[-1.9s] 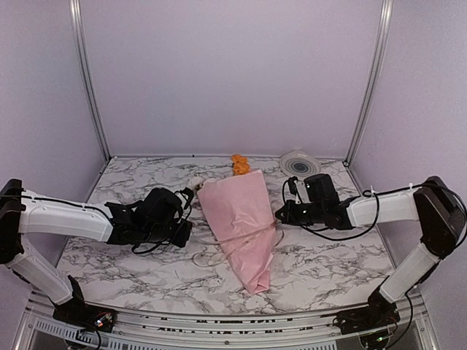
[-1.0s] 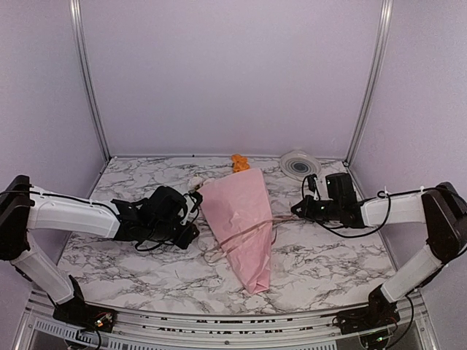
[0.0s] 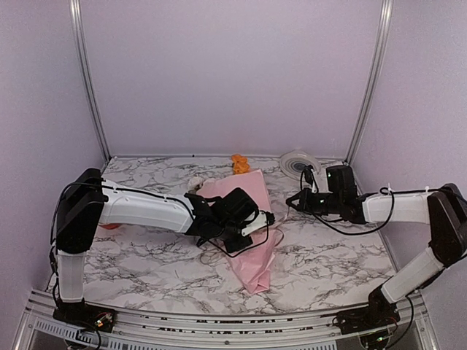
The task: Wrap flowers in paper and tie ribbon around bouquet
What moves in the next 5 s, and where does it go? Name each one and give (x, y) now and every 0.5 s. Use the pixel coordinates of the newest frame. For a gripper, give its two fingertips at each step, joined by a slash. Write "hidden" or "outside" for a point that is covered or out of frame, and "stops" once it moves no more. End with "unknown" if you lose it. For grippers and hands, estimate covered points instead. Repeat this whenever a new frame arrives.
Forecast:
beige ribbon: (242, 238) (240, 238) (238, 237) (236, 239) (237, 238) (240, 243) (241, 246) (241, 248) (240, 249) (239, 250) (237, 254)
robot's left gripper: (243, 229)/(248, 243) (242, 231)/(247, 248) (239, 240)/(239, 240) (238, 233)/(238, 233) (241, 214)/(241, 215) (248, 248)/(248, 248) (252, 252)/(252, 252) (249, 258)/(249, 258) (248, 258)/(248, 258) (243, 260)/(245, 267) (240, 240)/(245, 257)
robot's right gripper: (286, 202)/(286, 202) (266, 197)/(266, 197) (265, 200)/(266, 200) (260, 247)/(260, 247) (255, 238)/(257, 238) (259, 230)/(263, 232) (271, 240)/(274, 241) (279, 223)/(281, 223) (246, 229)/(251, 228) (246, 237)/(252, 234) (252, 245)/(258, 241)

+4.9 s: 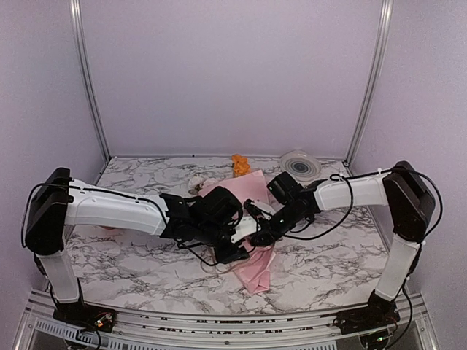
beige ribbon: (238, 252) (236, 260) (236, 261) (237, 261) (239, 258) (240, 254) (241, 254) (242, 254) (242, 252) (243, 243) (249, 238)
robot's left gripper: (243, 242)/(248, 258) (205, 220)/(214, 231) (193, 222)/(210, 231) (190, 235)/(209, 245) (203, 239)/(203, 239) (197, 239)/(205, 244) (211, 253)/(217, 257) (211, 259)/(221, 263) (219, 259)/(220, 259) (214, 242)/(214, 242) (185, 240)/(185, 240)
robot's right gripper: (252, 244)/(258, 240) (251, 252)/(256, 247) (252, 244)/(253, 244) (251, 237)/(251, 237) (264, 220)/(264, 220) (270, 213)/(270, 213) (270, 217)/(270, 217) (270, 218)/(270, 218) (270, 216)/(270, 216) (282, 205)/(283, 205) (319, 206)/(319, 206)

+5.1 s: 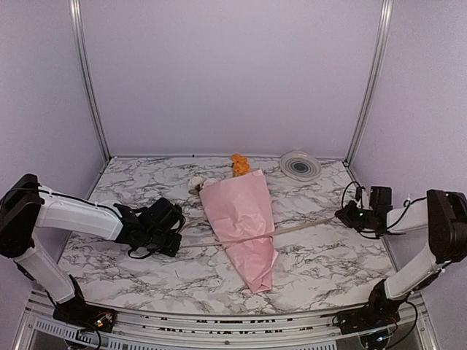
beige ribbon: (251, 238) (256, 236) (253, 237) (250, 239) (247, 241) (246, 241) (254, 235) (239, 234) (228, 234) (226, 234) (223, 238)
robot's left gripper: (173, 244)/(173, 244) (153, 244)/(154, 244) (142, 242)/(143, 242) (136, 243)/(136, 243) (130, 239)/(130, 239) (130, 240)/(130, 240) (180, 243)/(181, 243) (203, 204)/(218, 226) (263, 182)/(269, 191) (259, 183)/(259, 183) (250, 165)/(250, 165)
robot's right gripper: (336, 213)/(336, 213) (356, 222)/(356, 222) (361, 225)/(361, 225) (365, 230)/(365, 230) (365, 231)/(365, 232) (364, 230)/(364, 230) (319, 157)/(319, 157) (264, 132)/(264, 132) (251, 127)/(251, 127) (255, 134)/(255, 131) (259, 224)/(261, 222)

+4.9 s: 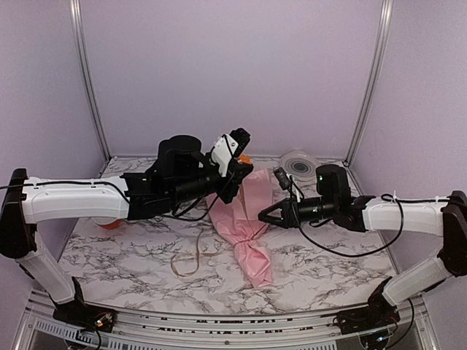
beige ribbon: (223, 238) (223, 236) (223, 236) (223, 236) (223, 237) (226, 243) (227, 243) (231, 240) (232, 237) (237, 241) (236, 242)
robot's left gripper: (251, 168)/(251, 168) (248, 148)/(248, 148) (255, 144)/(256, 145) (256, 146)/(256, 146) (254, 150)/(257, 152) (190, 235)/(209, 248) (188, 265)/(201, 274) (162, 253)/(163, 253) (122, 233)/(122, 233) (117, 231)/(118, 231) (114, 229)/(115, 229)
robot's right gripper: (259, 217)/(261, 215) (252, 251)/(252, 251) (253, 256)/(253, 256) (248, 198)/(254, 190) (241, 185)/(242, 185) (250, 190)/(250, 190) (251, 195)/(251, 195) (280, 190)/(280, 190) (314, 223)/(314, 223) (319, 240)/(319, 240) (321, 244)/(321, 244)

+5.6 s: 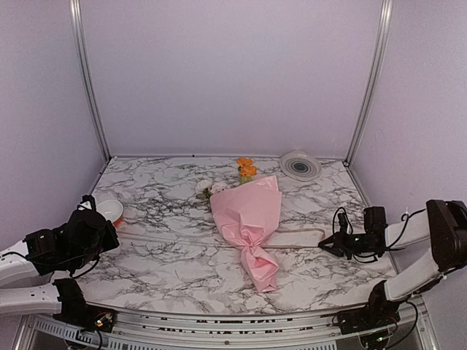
bouquet in pink paper: (247, 221) (246, 221) (245, 222) (244, 222) (243, 223) (242, 224) (239, 229) stops
beige ribbon: (236, 243) (243, 241) (250, 240) (252, 240) (252, 240) (252, 241) (247, 252) (247, 253) stops
robot's left gripper: (112, 229)/(113, 229) (117, 224)/(117, 224) (180, 191)/(180, 191) (206, 158)/(206, 158) (207, 151)/(208, 151) (165, 196)/(180, 202) (189, 236)/(207, 255) (218, 230)/(238, 254) (237, 238)/(243, 245) (241, 244)/(241, 244) (241, 243)/(241, 244)
robot's right gripper: (321, 244)/(321, 244) (319, 240)/(320, 240) (323, 209)/(338, 217) (229, 223)/(232, 206) (220, 233)/(220, 229) (229, 236)/(229, 236) (231, 235)/(231, 235) (231, 232)/(231, 232) (231, 230)/(231, 230) (232, 229)/(232, 227) (296, 201)/(308, 200)

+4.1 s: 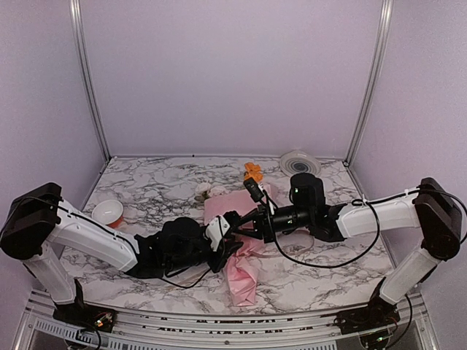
beige ribbon: (247, 254) (247, 255) (247, 257) (246, 257) (242, 241) (213, 248) (204, 261) stops
robot's left gripper: (239, 240)/(243, 245) (241, 243)/(241, 243) (241, 244)/(241, 244) (242, 247)/(243, 247) (247, 256)/(247, 256) (249, 261)/(249, 261) (249, 261)/(249, 262) (247, 260)/(248, 260) (246, 262)/(246, 263) (246, 262)/(246, 262) (227, 240)/(242, 260)
robot's right gripper: (231, 229)/(231, 229) (239, 226)/(240, 222) (308, 213)/(322, 213) (311, 235)/(311, 235) (259, 178)/(259, 178) (176, 212)/(176, 212) (166, 218)/(182, 206) (244, 204)/(250, 185) (245, 245)/(247, 232) (241, 246)/(242, 242) (240, 241)/(240, 241)

